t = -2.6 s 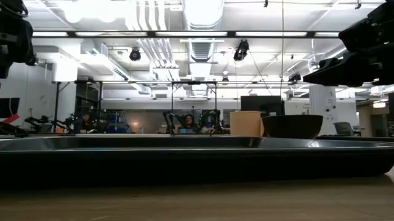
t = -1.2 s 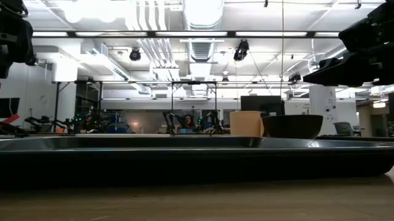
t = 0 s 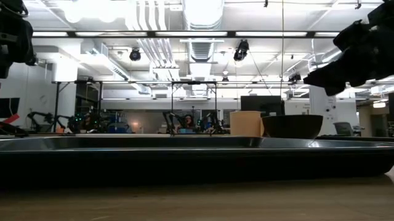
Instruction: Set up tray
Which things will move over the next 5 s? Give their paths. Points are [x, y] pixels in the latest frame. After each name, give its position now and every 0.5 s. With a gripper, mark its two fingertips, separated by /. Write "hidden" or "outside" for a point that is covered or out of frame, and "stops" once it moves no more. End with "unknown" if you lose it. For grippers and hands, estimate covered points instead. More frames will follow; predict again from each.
robot's right gripper: [307, 78]/[303, 82] [305, 72]/[302, 77] [304, 67]/[299, 70] [278, 51]/[276, 53] [251, 86]/[250, 87] [241, 101]/[241, 101] [235, 112]/[236, 113] [236, 116]/[237, 118] [237, 118]/[238, 119] [238, 118]/[238, 118] [236, 116]/[236, 116]

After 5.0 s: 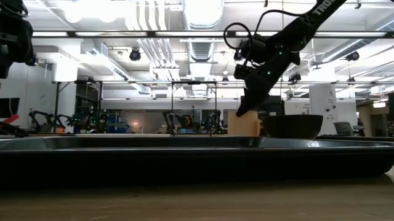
tan cup: [243, 125] [227, 110] [210, 95] [193, 79] [174, 84] [150, 94] [128, 95] [114, 96] [107, 92] [98, 88] [92, 90]
robot's right gripper: [236, 116]/[236, 116] [226, 104]/[226, 104] [209, 80]/[209, 80] [197, 54]/[197, 54] [174, 67]/[174, 67] [143, 77]/[143, 77] [118, 72]/[118, 72] [114, 77]/[114, 77] [108, 73]/[108, 73] [100, 67]/[100, 67] [98, 74]/[98, 74]

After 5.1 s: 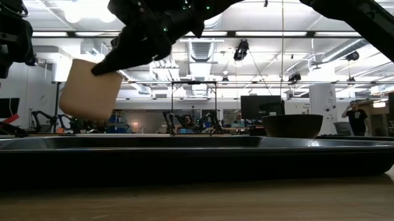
tan cup: [91, 91] [86, 99] [78, 114] [76, 114] [77, 114] [77, 116] [73, 118] [70, 120] stops
robot's right gripper: [93, 71]/[93, 71] [86, 79]/[86, 79] [79, 92]/[79, 92] [78, 92]/[78, 92] [79, 93]/[79, 93] [79, 94]/[79, 94] [78, 92]/[77, 93] [77, 92]/[77, 92] [81, 87]/[81, 89] [94, 86]/[93, 87] [116, 93]/[114, 94]

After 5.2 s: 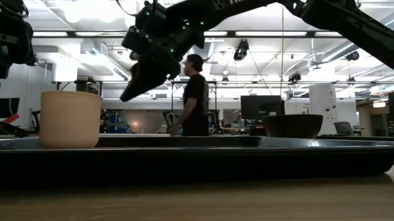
white plate: [132, 138] [132, 138] [132, 138] [132, 138] [132, 138] [132, 138] [132, 138] [132, 138] [134, 137] [137, 137] [143, 121]
robot's right gripper: [125, 98]/[122, 99] [138, 111]/[136, 111] [145, 122]/[144, 120] [141, 129]/[140, 125] [140, 133]/[140, 129] [144, 136]/[144, 132] [143, 137]/[143, 134] [138, 154]/[138, 151] [139, 149]/[139, 149] [142, 141]/[142, 141] [143, 120]/[143, 120]

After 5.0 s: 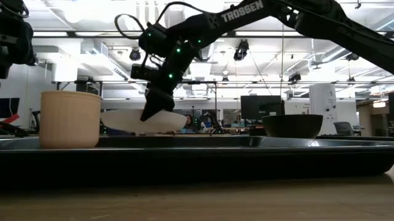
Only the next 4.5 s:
white plate: [143, 121] [141, 114] [158, 96] [169, 87] [171, 82] [164, 91] [155, 102] [147, 114] [120, 115] [89, 113]
robot's right gripper: [143, 120]/[143, 120] [142, 112]/[142, 112] [156, 92]/[156, 92] [184, 85]/[184, 85] [190, 81]/[190, 81] [208, 77]/[208, 77] [245, 90]/[244, 90] [256, 129]/[255, 129] [214, 144]/[214, 144] [185, 134]/[185, 134]

